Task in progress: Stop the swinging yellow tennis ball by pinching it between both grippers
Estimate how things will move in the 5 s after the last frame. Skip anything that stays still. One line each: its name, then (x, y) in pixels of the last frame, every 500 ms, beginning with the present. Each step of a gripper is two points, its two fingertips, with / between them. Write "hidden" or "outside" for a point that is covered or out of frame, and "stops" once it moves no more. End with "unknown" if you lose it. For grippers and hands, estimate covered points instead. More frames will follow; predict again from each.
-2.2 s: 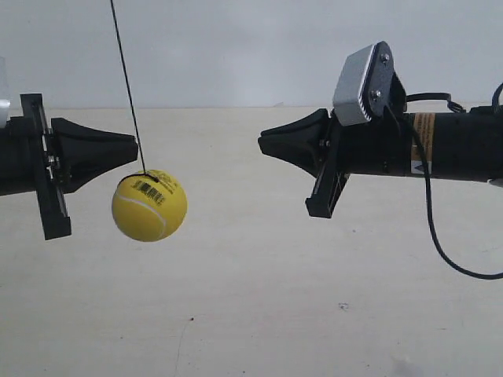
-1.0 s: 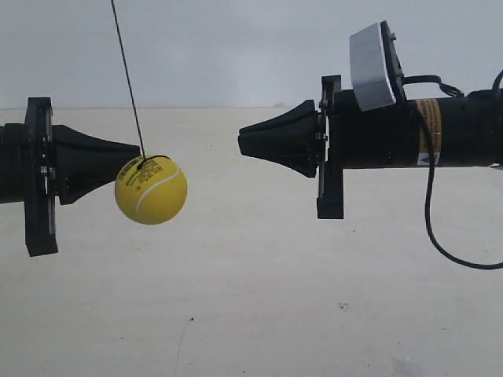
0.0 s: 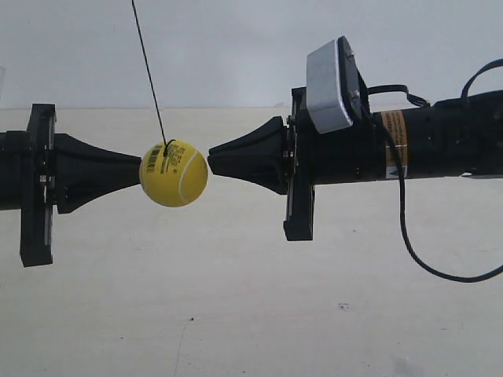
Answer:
yellow tennis ball: (174, 173) (174, 165) (174, 168) (175, 168) (163, 166) (151, 166) (167, 160) (150, 163) (159, 157) (162, 156) (147, 157)
robot's left gripper: (142, 168)/(143, 172) (142, 168)/(143, 172) (142, 168)/(143, 172) (142, 168)/(143, 172) (126, 166)/(126, 169) (113, 162)/(113, 166) (113, 162)/(113, 166) (113, 162)/(113, 166) (113, 162)/(113, 165) (88, 96)/(90, 100) outside
robot's right gripper: (210, 159)/(210, 159) (210, 159)/(210, 159) (210, 159)/(210, 159) (213, 160)/(213, 160) (234, 150)/(234, 150) (247, 139)/(247, 139) (247, 140)/(247, 140) (245, 139)/(245, 139) (241, 139)/(241, 139) (278, 72)/(278, 72) outside

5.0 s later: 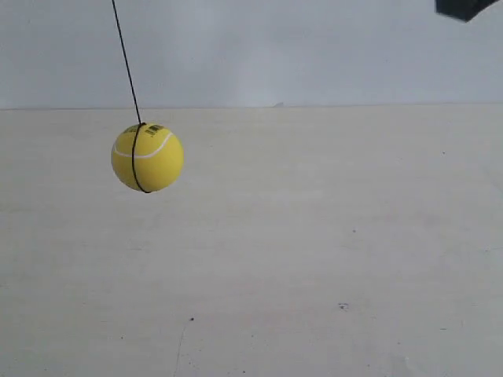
yellow tennis ball: (147, 157) (167, 142) (173, 138) (179, 134) (166, 131) (180, 134) (194, 136) (160, 126) (199, 136) (188, 138) (185, 135)
robot's right gripper: outside outside outside (462, 218)/(462, 218) (454, 226)/(454, 226) outside outside outside outside outside outside

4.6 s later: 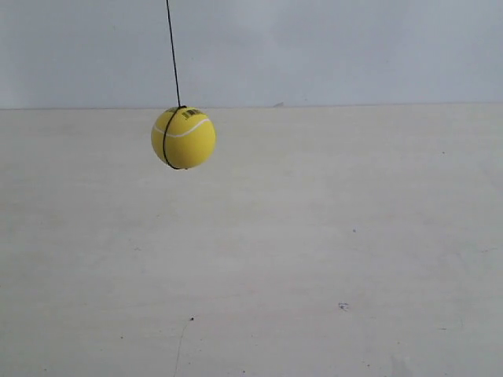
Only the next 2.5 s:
yellow tennis ball: (183, 137) (186, 134) (189, 130) (195, 129) (212, 138) (208, 139)

